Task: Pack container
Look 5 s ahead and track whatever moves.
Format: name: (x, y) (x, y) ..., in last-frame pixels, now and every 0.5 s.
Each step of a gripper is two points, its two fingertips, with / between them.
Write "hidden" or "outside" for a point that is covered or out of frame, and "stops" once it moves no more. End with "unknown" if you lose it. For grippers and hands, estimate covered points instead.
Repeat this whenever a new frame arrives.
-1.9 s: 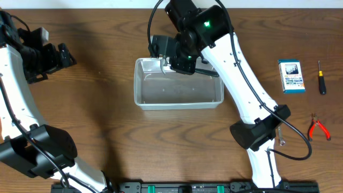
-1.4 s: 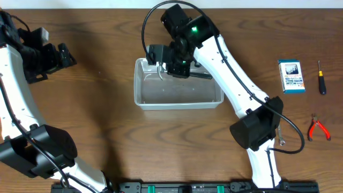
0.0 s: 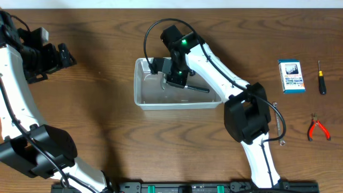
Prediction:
small hammer with black grip: (184, 86) (184, 90) (184, 94) stops
robot's right gripper: (171, 84)/(171, 84) (171, 88)/(171, 88) (172, 94)/(172, 94) (170, 97)/(173, 89) (161, 75)/(171, 52) (192, 35)/(219, 18) (238, 35)/(273, 25) (278, 55)/(309, 53) (285, 49)/(313, 46) (283, 56)/(309, 58) (283, 64)/(308, 66)

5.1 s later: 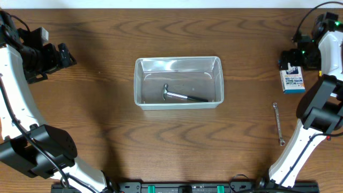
blue and white box: (292, 76) (292, 76) (292, 76) (292, 76) (291, 76) (291, 77) (290, 77) (289, 77) (277, 65) (257, 46) (230, 34)
robot's right gripper: (281, 68)/(305, 69) (282, 72)/(306, 71) (280, 72)/(304, 71) (279, 76)/(302, 75) (277, 77)/(300, 77) (277, 78)/(299, 77) (278, 78)/(299, 77) (279, 78)/(297, 78) (280, 78)/(297, 77) (273, 47)/(291, 44) (224, 37)/(239, 23)

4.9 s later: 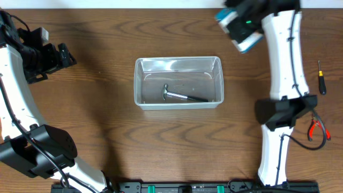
blue and white box: (239, 29) (195, 56) (186, 74) (186, 81) stops
robot's right gripper: (234, 35)/(250, 23) (187, 64)/(194, 44) (185, 85)/(190, 67) (185, 92)/(189, 75) (184, 94)/(189, 77) (184, 70)/(200, 49) (243, 43)/(276, 34) (315, 32)/outside (322, 55)/outside (310, 68)/(336, 71) (315, 72)/(341, 75)

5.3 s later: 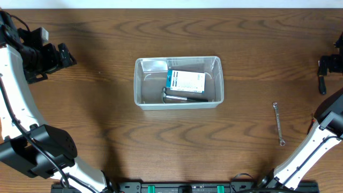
black and yellow screwdriver: (322, 79) (322, 79) (322, 79) (322, 79) (322, 79) (322, 79) (322, 79) (322, 79) (320, 77) (317, 78) (315, 76)
robot's right gripper: (319, 73)/outside (319, 72)/outside (313, 78)/(337, 81) (313, 78)/(337, 80) (308, 82)/(332, 85) (309, 81)/(332, 83) (311, 81)/(330, 82) (314, 80)/(328, 82) (315, 78)/(322, 79) (314, 78)/(318, 78) (313, 78)/(316, 78)

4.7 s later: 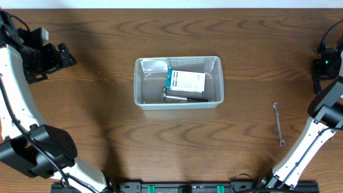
black and yellow screwdriver: (316, 78) (315, 68) (291, 40) (233, 34) (175, 50) (168, 73) (171, 79) (174, 85) (179, 86) (180, 91) (180, 93)
robot's right gripper: (314, 78)/(318, 78) (312, 75)/(315, 75) (298, 39)/(302, 39) (226, 28)/(228, 27) (170, 53)/(172, 50) (166, 75)/(167, 72) (167, 83)/(168, 80) (172, 88)/(173, 86) (177, 86)/(178, 83) (181, 91)/(182, 88) (181, 92)/(183, 88)

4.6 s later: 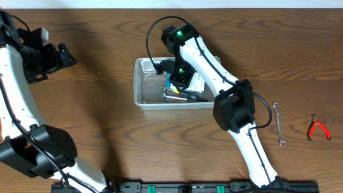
robot's right gripper: (180, 92)/(182, 88) (181, 94)/(184, 88) (195, 67)/(212, 43) (239, 59)/(271, 43) (256, 105)/(288, 97) (272, 110)/(301, 115) (270, 109)/(299, 113) (271, 107)/(300, 110) stops

